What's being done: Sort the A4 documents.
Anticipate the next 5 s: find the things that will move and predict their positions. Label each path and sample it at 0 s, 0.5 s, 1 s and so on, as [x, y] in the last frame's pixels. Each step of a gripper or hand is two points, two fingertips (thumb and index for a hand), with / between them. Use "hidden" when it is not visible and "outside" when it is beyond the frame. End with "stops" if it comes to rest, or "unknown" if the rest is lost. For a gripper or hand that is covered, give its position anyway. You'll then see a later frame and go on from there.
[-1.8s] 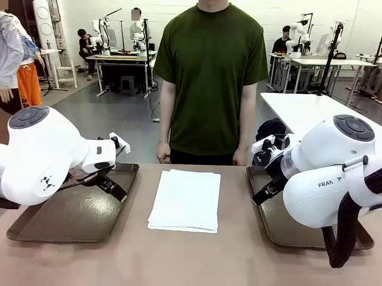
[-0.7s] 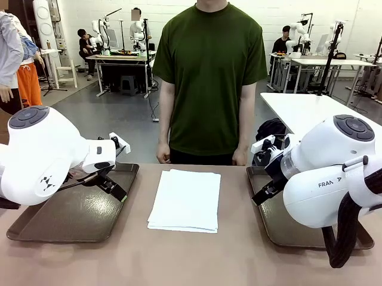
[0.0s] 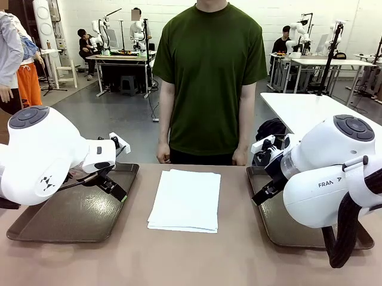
white A4 sheet: [189, 198] [189, 198] [189, 198] [189, 198] [188, 198] [186, 197] [184, 182] [183, 144] [185, 133] [187, 132] [189, 133]
hand on the left: [163, 163]/[168, 162] [164, 163]/[168, 162] [164, 163]/[169, 162] [164, 163]/[169, 162] [164, 165]/[168, 164] [167, 172]/[163, 171] [168, 165]/[160, 164] [167, 137]/[160, 139] [167, 129]/[161, 132] [147, 137]/[138, 142] [122, 147]/[110, 155]
hand on the right: [237, 166]/[234, 164] [238, 166]/[235, 164] [234, 165]/[233, 165] [230, 165]/[232, 166] [224, 164]/[229, 168] [212, 164]/[220, 173] [205, 157]/[212, 167] [207, 138]/[205, 144] [209, 129]/[202, 138] [210, 130]/[203, 137] [212, 132]/[205, 138]
robot's left gripper: [123, 199]/[104, 185] [124, 194]/[106, 180] [103, 162]/[89, 151] [64, 150]/[54, 139] [57, 144]/[50, 134] stops
robot's right gripper: [275, 189]/[255, 202] [276, 180]/[256, 193] [301, 145]/[282, 155] [339, 127]/[323, 138] [350, 145]/[335, 154] [352, 152]/[337, 160] [354, 155]/[338, 163] stops

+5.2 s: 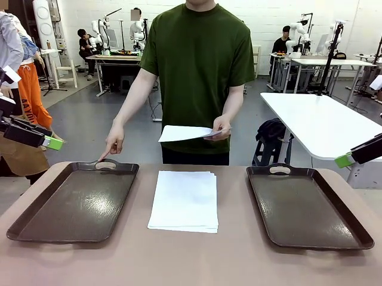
white A4 sheet: [190, 133] [194, 133] [198, 132] [198, 131] [195, 129] [192, 128] [192, 129] [192, 130] [192, 129] [184, 130] [180, 132]
hand on the left: [112, 151]/[98, 161] [116, 150]/[101, 159] [120, 148]/[104, 156] [122, 147]/[106, 156] [123, 148]/[107, 156] [124, 148]/[108, 157] stops
hand on the right: [213, 132]/[205, 138] [215, 133]/[213, 137] [218, 133]/[220, 136] [217, 132]/[223, 135] [215, 130]/[222, 133] [214, 129]/[221, 131] [214, 128]/[222, 131] [214, 127]/[222, 130] [214, 126]/[222, 130] [217, 138]/[223, 141] [233, 160]/[236, 161]
robot's left gripper: [59, 146]/[51, 136] [59, 146]/[51, 136] [93, 116]/[89, 119] [142, 116]/[137, 127] [166, 113]/[159, 129] [176, 122]/[169, 140] [181, 122]/[175, 139] [181, 122]/[179, 129] [180, 127]/[180, 128] stops

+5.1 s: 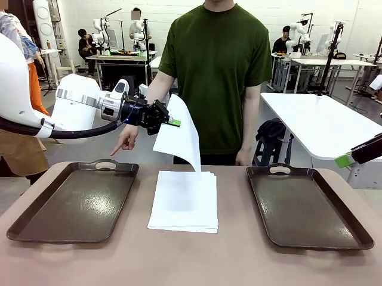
white A4 sheet: [180, 132] [180, 133] [178, 136] [148, 161] [118, 186] [95, 190] [91, 191] [90, 193] [88, 196] stops
hand on the left: [125, 147]/[111, 155] [126, 147]/[112, 154] [127, 147]/[113, 154] [127, 147]/[114, 155] [127, 147]/[114, 155] [127, 148]/[113, 156] [127, 147]/[113, 155] [126, 147]/[112, 154] [162, 155]/[161, 156] [168, 157]/[170, 157] [167, 158]/[170, 158]
robot's left gripper: [180, 126]/[180, 126] [180, 126]/[180, 126] [174, 129]/[174, 129] [129, 151]/[129, 151] [109, 174]/[109, 174] [85, 181]/[85, 182] [80, 183]/[80, 183] [84, 182]/[74, 187] [82, 177]/[61, 185] stops

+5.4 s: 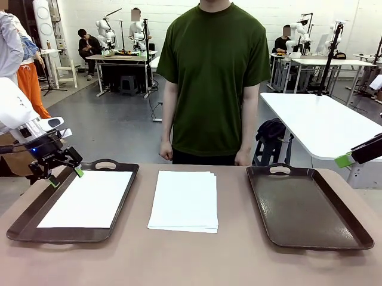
white A4 sheet: [184, 198] [184, 198] [184, 198] [184, 198] [184, 198] [184, 198] [184, 198] [184, 198] [181, 195] [181, 159] [181, 132]
hand on the left: [167, 159]/[169, 159] [167, 159]/[170, 159] [168, 160]/[171, 159] [168, 160]/[171, 159] [168, 160]/[171, 159] [167, 160]/[170, 160] [167, 161]/[169, 160] [168, 163]/[155, 168] [164, 174]/[157, 173] [164, 142]/[158, 144] [166, 127]/[159, 129]
hand on the right: [236, 164]/[239, 166] [236, 164]/[240, 166] [237, 164]/[241, 166] [237, 164]/[241, 166] [237, 164]/[241, 166] [236, 164]/[240, 166] [235, 164]/[239, 166] [217, 155]/[220, 159] [210, 163]/[212, 170] [210, 146]/[209, 158] [208, 131]/[199, 137]
robot's left gripper: [80, 176]/[58, 185] [80, 176]/[58, 185] [88, 160]/[68, 162] [70, 150]/[60, 148] [60, 136]/[54, 128] [74, 145]/[62, 138] [80, 140]/[67, 136] stops

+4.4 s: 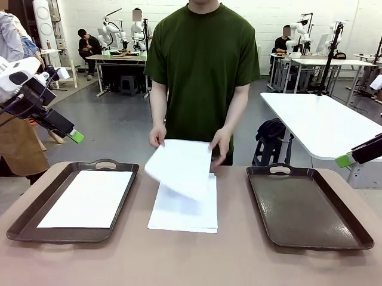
white A4 sheet: [181, 166] [180, 132] [182, 132] [184, 131] [186, 131] [188, 131] [191, 131] [192, 132] [190, 131] [188, 130] [186, 131]
hand on the left: [164, 146]/[158, 147] [166, 127]/[159, 129] [168, 127]/[161, 129] [149, 135]/[140, 140] [131, 142]/[119, 150] [112, 150]/[97, 160] [119, 148]/[104, 157] [121, 146]/[106, 155] stops
hand on the right: [210, 150]/[212, 163] [208, 131]/[199, 137] [208, 132]/[202, 136] [209, 132]/[204, 136] [210, 132]/[205, 136] [211, 132]/[206, 136] [214, 131]/[219, 134] [214, 131]/[222, 134] [213, 130]/[221, 133] stops
robot's left gripper: [80, 140]/[67, 135] [80, 140]/[67, 135] [80, 140]/[67, 135] [80, 140]/[67, 135] [80, 140]/[67, 135] [80, 140]/[67, 135] [80, 140]/[67, 135] [90, 133]/[78, 131] [128, 115]/[118, 123] [150, 114]/[141, 125] [165, 119]/[155, 133]

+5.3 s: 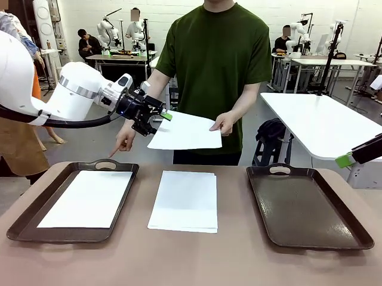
white A4 sheet: [185, 132] [186, 131] [187, 130] [186, 130] [183, 133] [176, 141] [176, 143] [172, 149] [154, 161] [133, 175] [116, 186]
hand on the right: [210, 130]/[219, 133] [211, 129]/[219, 132] [211, 128]/[219, 131] [211, 127]/[219, 131] [217, 136]/[224, 139] [232, 159]/[236, 161] [237, 164]/[241, 166] stops
robot's left gripper: [172, 121]/[163, 136] [178, 126]/[172, 141] [175, 128]/[172, 134] [174, 130]/[174, 132] [174, 130]/[174, 130] [174, 130]/[174, 131] [174, 130]/[174, 131] [171, 133]/[171, 134] [132, 147]/[132, 148] [112, 168]/[112, 168] [94, 176]/[94, 176]

